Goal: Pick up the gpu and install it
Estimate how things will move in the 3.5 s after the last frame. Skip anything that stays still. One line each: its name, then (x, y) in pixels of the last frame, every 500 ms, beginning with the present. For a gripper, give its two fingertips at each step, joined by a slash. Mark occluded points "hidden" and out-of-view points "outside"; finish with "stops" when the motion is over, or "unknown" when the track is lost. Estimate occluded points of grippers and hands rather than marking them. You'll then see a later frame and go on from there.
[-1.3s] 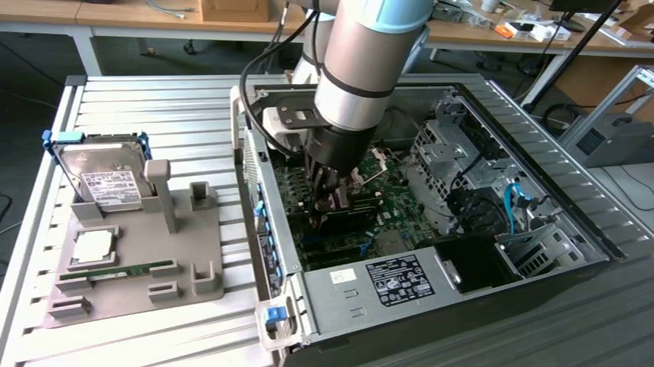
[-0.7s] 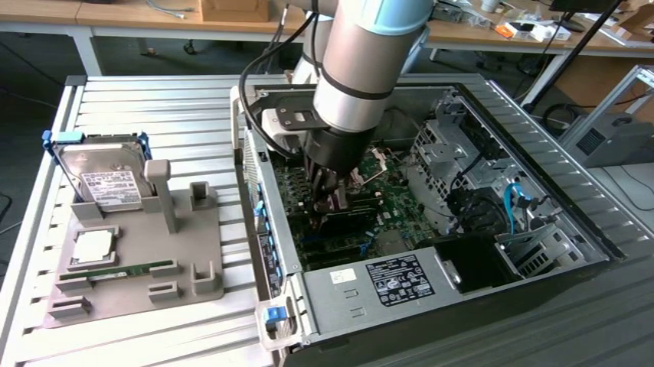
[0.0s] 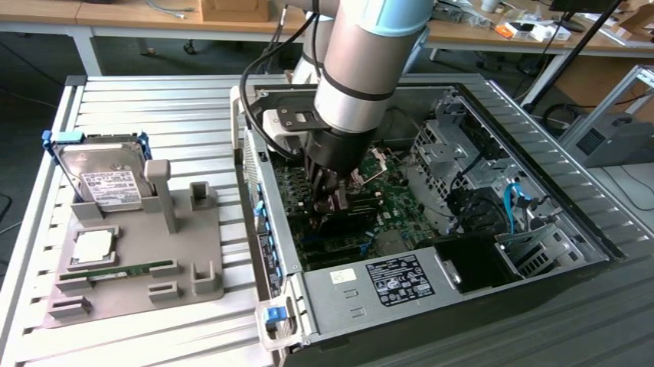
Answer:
black robot gripper: (317, 225)/(314, 213) (320, 214)/(317, 203) (332, 207)/(329, 196) (348, 206)/(345, 194) (363, 204)/(359, 192) (373, 199)/(369, 188) (381, 193)/(377, 182) (388, 187)/(384, 177)

